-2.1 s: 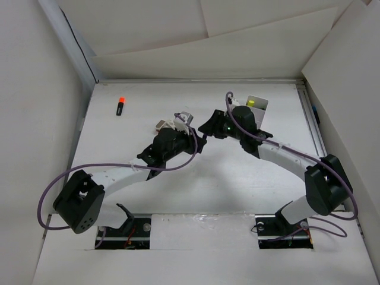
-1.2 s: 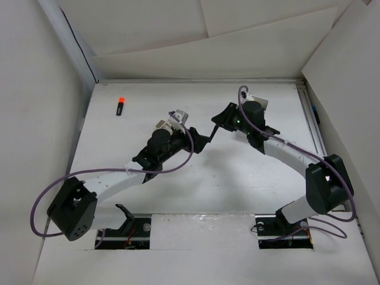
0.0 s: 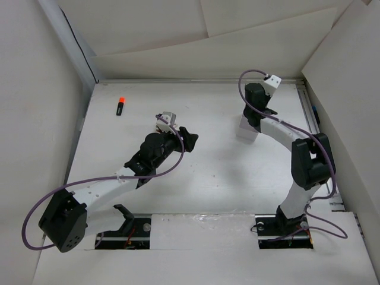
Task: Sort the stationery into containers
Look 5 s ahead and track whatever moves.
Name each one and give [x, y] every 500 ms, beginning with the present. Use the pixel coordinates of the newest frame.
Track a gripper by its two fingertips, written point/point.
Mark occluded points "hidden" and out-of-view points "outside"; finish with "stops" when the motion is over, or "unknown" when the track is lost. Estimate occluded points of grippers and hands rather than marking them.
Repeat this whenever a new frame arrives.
orange-capped highlighter: [121, 106] [121, 106] [121, 106] [121, 106] hidden [121, 106] [121, 106] [122, 106] [123, 107] [146, 113] [180, 121]
robot's left gripper: [184, 132]/[197, 135] [181, 131]/[195, 134] [179, 127]/[184, 126] [143, 110]/[153, 104] [119, 115]/[130, 111] [116, 111]/[127, 109] [116, 112]/[124, 111] [120, 110]/[125, 110] [120, 112]/[124, 112] [139, 92]/[144, 91] [187, 135]/[192, 135]
robot's right gripper: [259, 96]/[262, 98] [251, 93]/[262, 99] [238, 110]/[238, 110] [225, 121]/[233, 123] [222, 123]/[231, 125] [222, 123]/[230, 125] [222, 123]/[230, 125] [222, 123]/[231, 124] [224, 121]/[233, 123] [219, 122]/[231, 124] [216, 123]/[228, 124]

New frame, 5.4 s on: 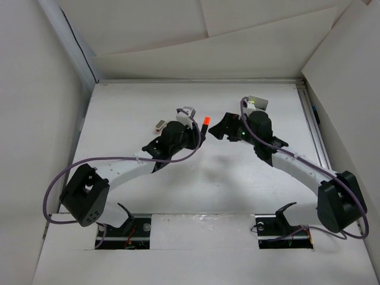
orange-capped highlighter: [205, 126] [213, 130] [217, 132] [234, 125] [248, 119] hidden hidden hidden hidden hidden hidden
robot's left gripper: [200, 136]/[204, 137] [209, 139]/[213, 141] [211, 143]/[216, 145] [206, 143]/[216, 149] [191, 137]/[203, 141] [184, 136]/[196, 139] [180, 137]/[193, 138] [163, 132]/[174, 130] [151, 133]/[161, 129] [154, 125]/[165, 123] [157, 126]/[163, 125]
robot's right gripper: [209, 130]/[221, 131] [209, 132]/[217, 133] [212, 131]/[214, 131] [227, 122]/[229, 122] [257, 100]/[260, 102] [263, 102]/[265, 104] [257, 102]/[265, 107] [253, 107]/[253, 107] [230, 125]/[235, 126] [225, 127]/[231, 128] [225, 126]/[231, 127]

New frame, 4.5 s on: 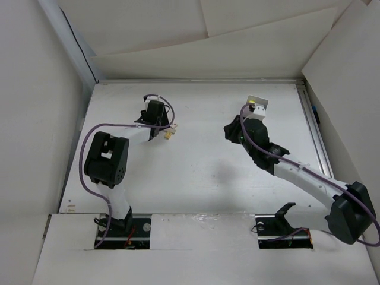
robot's left gripper: [154, 125]/[164, 123] [157, 126]/[163, 125] [157, 126]/[163, 125] [207, 124]/[213, 124] [250, 117]/[255, 119] [248, 119]/[253, 123] [245, 118]/[253, 123] [228, 118]/[236, 122] [166, 134]/[175, 132] [165, 141]/[173, 140] [162, 136]/[171, 135]
robot's right gripper: [225, 127]/[231, 128] [225, 126]/[231, 127] [226, 126]/[232, 127] [260, 121]/[266, 125] [268, 122]/[274, 127] [271, 123]/[277, 128] [272, 123]/[278, 128] [273, 125]/[274, 126] [260, 127]/[263, 129] [253, 126]/[259, 129] [251, 126]/[256, 129]

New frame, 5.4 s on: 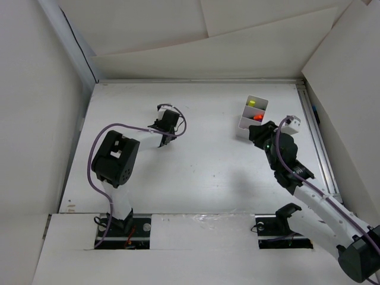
robot's left gripper: [165, 135]/[169, 135] [213, 132]/[218, 133] [246, 123]/[249, 123] [248, 121]/[257, 123] [238, 125]/[247, 127] [197, 120]/[208, 120] [172, 124]/[181, 122] [168, 133]/[176, 130] [171, 131]/[178, 128] [167, 130]/[174, 127] [166, 131]/[171, 129]
robot's right gripper: [251, 126]/[256, 129] [256, 119]/[269, 128] [268, 119]/[280, 128] [266, 119]/[278, 129] [265, 120]/[277, 129] [263, 124]/[267, 127] [255, 126]/[257, 127] [251, 126]/[254, 128] stops

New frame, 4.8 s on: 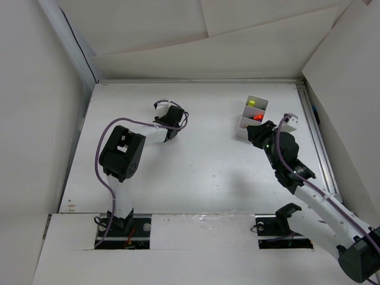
robot's left gripper: [166, 130]/[172, 127] [165, 135]/[168, 133] [181, 123]/[185, 122] [237, 114]/[241, 114] [246, 125]/[249, 125] [246, 125]/[253, 125] [218, 126]/[226, 126] [170, 121]/[177, 118] [168, 121]/[177, 118] [167, 121]/[176, 117] [165, 125]/[174, 122]
robot's right gripper: [248, 126]/[252, 128] [248, 126]/[252, 128] [261, 121]/[265, 123] [270, 122]/[274, 125] [271, 122]/[274, 125] [270, 122]/[274, 125] [270, 123]/[273, 125] [264, 124]/[266, 126] [250, 125]/[259, 129] stops

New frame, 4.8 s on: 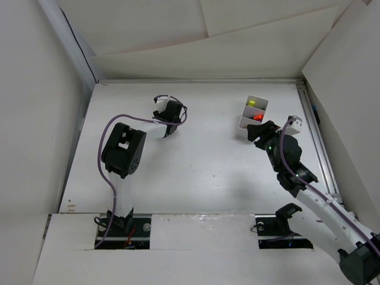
small white staple box: hidden hidden hidden [224, 140] [225, 139] [226, 137] [228, 135] [232, 134] [239, 132] [249, 128] [252, 126]
robot's left gripper: [166, 124]/[174, 121] [168, 125]/[171, 124] [180, 127]/[183, 126] [213, 137]/[216, 138] [222, 137]/[224, 138] [224, 136]/[226, 137] [228, 137]/[231, 139] [227, 135]/[235, 140] [224, 132]/[238, 142] [213, 143]/[228, 153] [203, 142]/[219, 152]
robot's right gripper: [249, 125]/[258, 129] [248, 125]/[257, 129] [242, 124]/[255, 129] [225, 127]/[240, 130] [228, 127]/[241, 131] [222, 131]/[231, 134] [227, 128]/[231, 130] [231, 126]/[235, 128] [238, 125]/[242, 127] [255, 120]/[260, 123] [261, 115]/[266, 118]

